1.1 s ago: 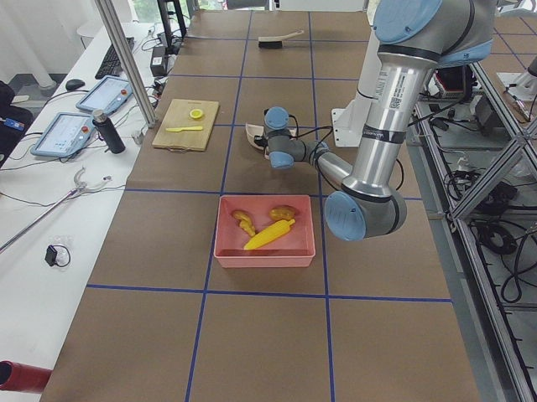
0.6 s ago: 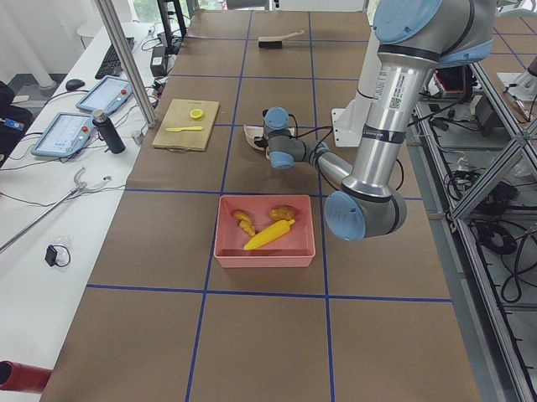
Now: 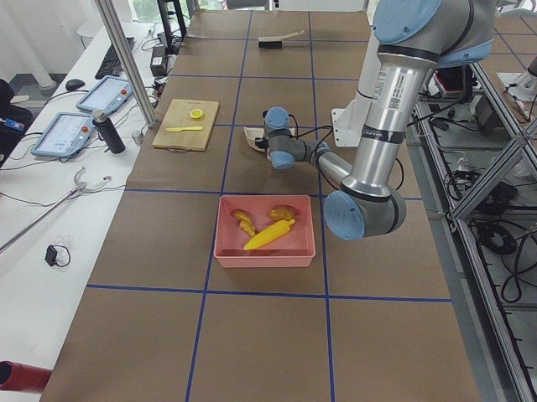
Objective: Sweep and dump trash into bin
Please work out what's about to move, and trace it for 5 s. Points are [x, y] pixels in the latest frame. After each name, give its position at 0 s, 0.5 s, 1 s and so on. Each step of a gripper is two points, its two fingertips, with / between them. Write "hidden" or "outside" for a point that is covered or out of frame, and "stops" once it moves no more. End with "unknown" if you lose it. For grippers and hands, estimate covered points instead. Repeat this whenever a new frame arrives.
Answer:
robot's left gripper: [269, 149]/[269, 149] [269, 148]/[269, 148] [269, 147]/[270, 148] [260, 146]/[280, 147] [262, 141]/[282, 143] [255, 140]/[276, 142] [231, 156]/[253, 154] [220, 186]/[239, 174] [209, 213]/[224, 192] [232, 265]/[240, 237] [261, 293]/[266, 263]
robot's right gripper: [278, 10]/[280, 2] [278, 10]/[280, 2] [278, 10]/[280, 2] [278, 10]/[280, 2] [278, 10]/[280, 2] [278, 10]/[280, 2] [278, 10]/[280, 2] [277, 10]/[279, 2] [277, 10]/[279, 2] [274, 10]/[277, 2] [267, 11]/[271, 4]

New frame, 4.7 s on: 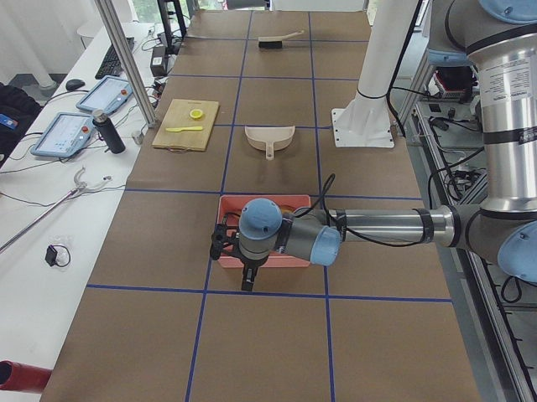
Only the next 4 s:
robot's left gripper: [247, 282]/[253, 253] [265, 296]/[271, 266] [271, 302]/[278, 271] [269, 299]/[276, 268] [266, 295]/[273, 265] stops

